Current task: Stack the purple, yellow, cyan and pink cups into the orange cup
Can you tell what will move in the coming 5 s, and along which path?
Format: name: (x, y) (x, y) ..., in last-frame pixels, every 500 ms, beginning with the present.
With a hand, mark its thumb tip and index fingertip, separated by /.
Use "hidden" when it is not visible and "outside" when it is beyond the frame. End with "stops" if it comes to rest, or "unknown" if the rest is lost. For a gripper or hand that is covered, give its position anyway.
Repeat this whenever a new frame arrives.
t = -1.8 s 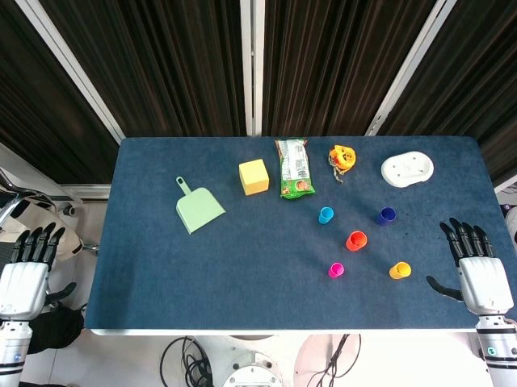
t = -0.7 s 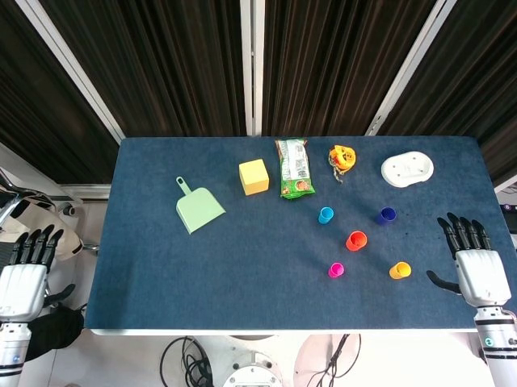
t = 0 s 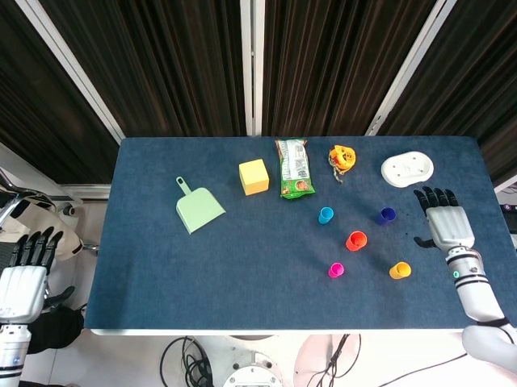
purple cup: (386, 216) (386, 216) (386, 216) (386, 216) (386, 216) (380, 210) (367, 227) (363, 234) (359, 239) stops
right hand: (414, 238)/(414, 190) (398, 233)/(395, 189) (385, 229)/(380, 190) (383, 228)/(380, 200) (383, 227)/(380, 206) (377, 220)/(376, 202) (367, 237)/(364, 216) (363, 243)/(359, 224) (362, 247)/(356, 225) (369, 251)/(361, 223) (404, 273)/(395, 234)

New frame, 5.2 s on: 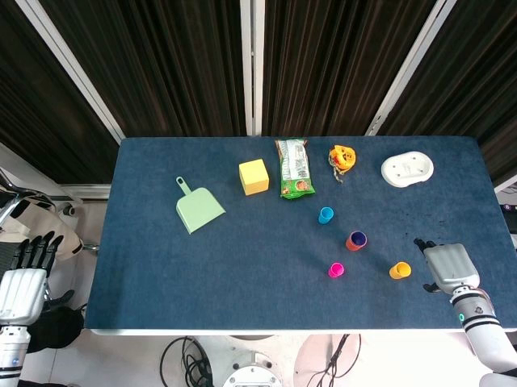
yellow cup: (400, 270) (400, 270) (400, 270) (400, 270) (402, 268) (385, 234) (366, 235) (362, 236) (360, 238) stops
right hand: (424, 286)/(415, 241) (411, 286)/(403, 244) (404, 284)/(397, 256) (399, 282)/(395, 259) (398, 277)/(397, 257) (381, 243)/(382, 224) (364, 245)/(365, 225) (361, 246)/(360, 226) (356, 242)/(354, 219) (343, 232)/(339, 205) (331, 227)/(327, 202)

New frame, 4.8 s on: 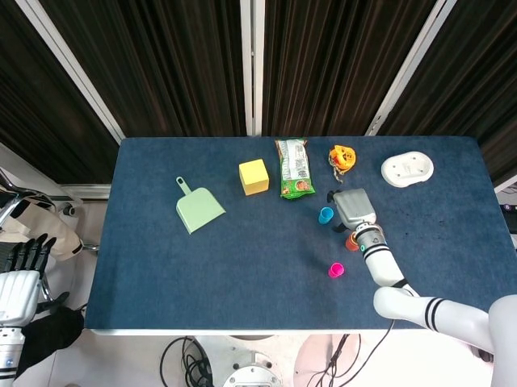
cyan cup: (326, 215) (326, 215) (326, 216) (333, 212) (355, 227) (361, 232) (359, 237) hidden (357, 239) stops
right hand: (334, 228)/(329, 201) (327, 226)/(324, 204) (326, 224)/(324, 207) (332, 220)/(332, 203) (354, 236)/(354, 217) (360, 241)/(359, 223) (360, 244)/(356, 219) (355, 258)/(345, 227) (351, 281)/(338, 249) (344, 283)/(332, 255) (338, 282)/(328, 259)

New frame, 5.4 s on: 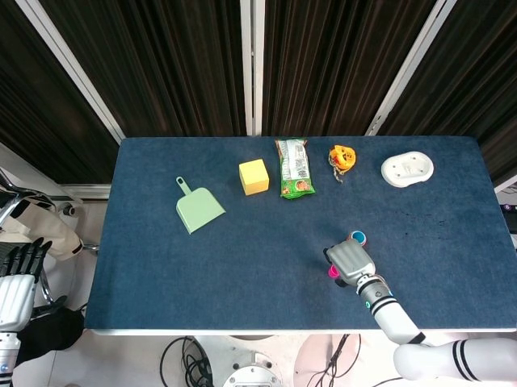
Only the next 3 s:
pink cup: (336, 270) (336, 270) (342, 259) (360, 239) (367, 234) (363, 236) (359, 238)
right hand: (337, 281)/(329, 261) (335, 278)/(330, 262) (340, 267)/(337, 251) (357, 248)/(357, 231) (363, 243)/(364, 225) (359, 244)/(360, 227) (363, 243)/(360, 216)

